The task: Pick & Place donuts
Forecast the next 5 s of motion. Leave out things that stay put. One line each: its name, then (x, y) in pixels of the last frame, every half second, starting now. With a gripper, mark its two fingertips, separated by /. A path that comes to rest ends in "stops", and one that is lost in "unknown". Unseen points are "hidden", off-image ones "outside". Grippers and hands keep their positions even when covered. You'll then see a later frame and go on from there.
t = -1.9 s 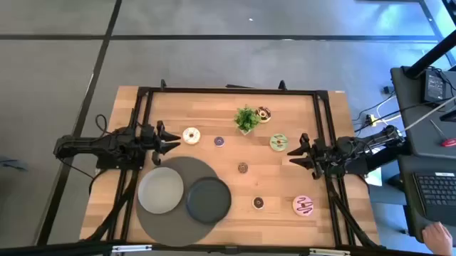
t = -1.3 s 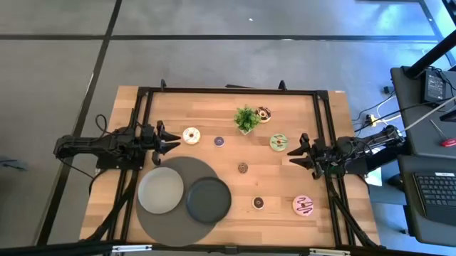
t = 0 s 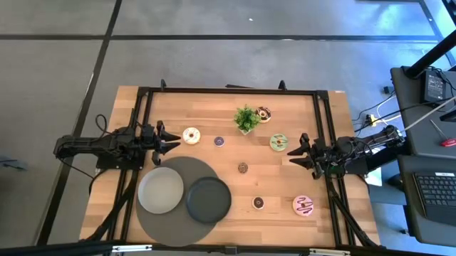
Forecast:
robot's left gripper: (181, 139)/(181, 143) (181, 139)/(181, 143) (179, 132)/(179, 136) (186, 128)/(187, 132) (188, 128)/(191, 131) (186, 129)/(190, 131) (185, 129)/(191, 133) (184, 129)/(190, 131) (185, 130)/(190, 131) (185, 133)/(190, 135) (187, 133)/(189, 134)
robot's right gripper: (289, 160)/(287, 154) (289, 158)/(287, 152) (289, 157)/(287, 152) (289, 139)/(289, 135) (290, 135)/(291, 131) stops

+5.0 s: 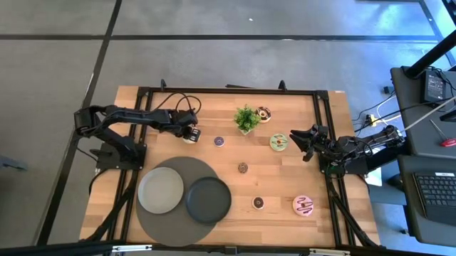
white sprinkled donut: (190, 135) (183, 146) (165, 171) (159, 177) stops
robot's left gripper: (187, 133)/(189, 134) (178, 147)/(179, 148) (160, 169)/(161, 169) (154, 175)/(155, 175) (153, 175)/(156, 176) (148, 176)/(155, 178) (169, 160)/(176, 163) (187, 155)/(194, 158) (198, 146)/(204, 149) (211, 132)/(217, 135) (213, 135)/(219, 137)
robot's right gripper: (290, 135)/(291, 131) (290, 135)/(291, 131) (290, 132)/(292, 129) (290, 132)/(292, 129) (290, 132)/(292, 129) (290, 132)/(292, 129) (291, 132)/(292, 129) (290, 140)/(290, 135) (284, 149)/(284, 144) (279, 152)/(280, 148) (279, 150)/(280, 145)

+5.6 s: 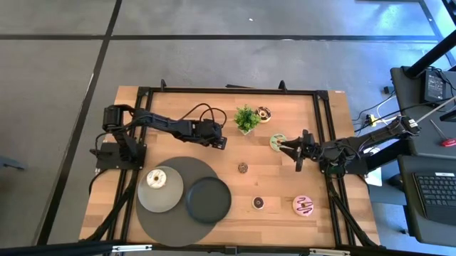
robot's left gripper: (214, 141)/(219, 142) (217, 141)/(219, 141) (225, 154)/(225, 154) (212, 188)/(212, 188) (209, 192)/(209, 192) (208, 190)/(208, 191) (204, 188)/(208, 191) (231, 176)/(234, 181) (247, 166)/(248, 171) (245, 168)/(246, 174) (245, 169)/(245, 175)

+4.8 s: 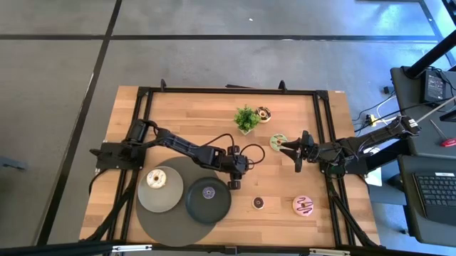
robot's left gripper: (245, 167)/(245, 174) (244, 169)/(244, 175) (245, 170)/(245, 174) (244, 171)/(244, 172) (235, 180)/(235, 180) (205, 204)/(205, 204) (201, 205)/(201, 205) (204, 204)/(204, 204) stops

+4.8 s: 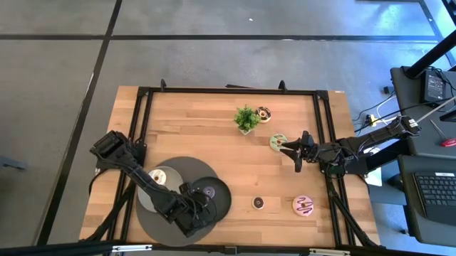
small chocolate glazed donut: (258, 203) (258, 203) (258, 203) (258, 203) (258, 203) (258, 203) (258, 203) (257, 203) (245, 196) (229, 203) (223, 204)
robot's left gripper: (205, 204)/(205, 204) (205, 202)/(206, 205) (224, 197)/(225, 201) (253, 196)/(252, 200) (261, 201)/(261, 205) (259, 197)/(259, 201) (258, 198)/(258, 202) (258, 199)/(258, 199) (244, 192)/(244, 192) (226, 203)/(226, 203) (217, 200)/(217, 201)

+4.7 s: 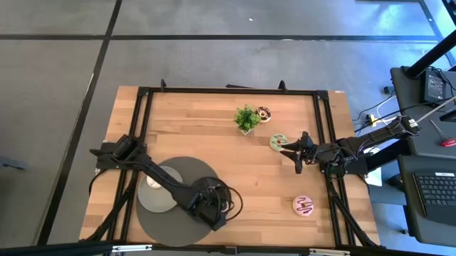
small chocolate glazed donut: (224, 205) (222, 203) (219, 202) (217, 201) (215, 201) (215, 201) (215, 201) hidden hidden hidden hidden
robot's left gripper: (222, 202)/(222, 202) (217, 201)/(217, 201) (214, 200)/(214, 200) (216, 198)/(216, 198) (214, 199)/(214, 199) (215, 198)/(215, 199) (214, 198)/(215, 200) (214, 196)/(216, 199) (215, 195)/(216, 198) (215, 196)/(216, 199) (222, 183)/(223, 186)

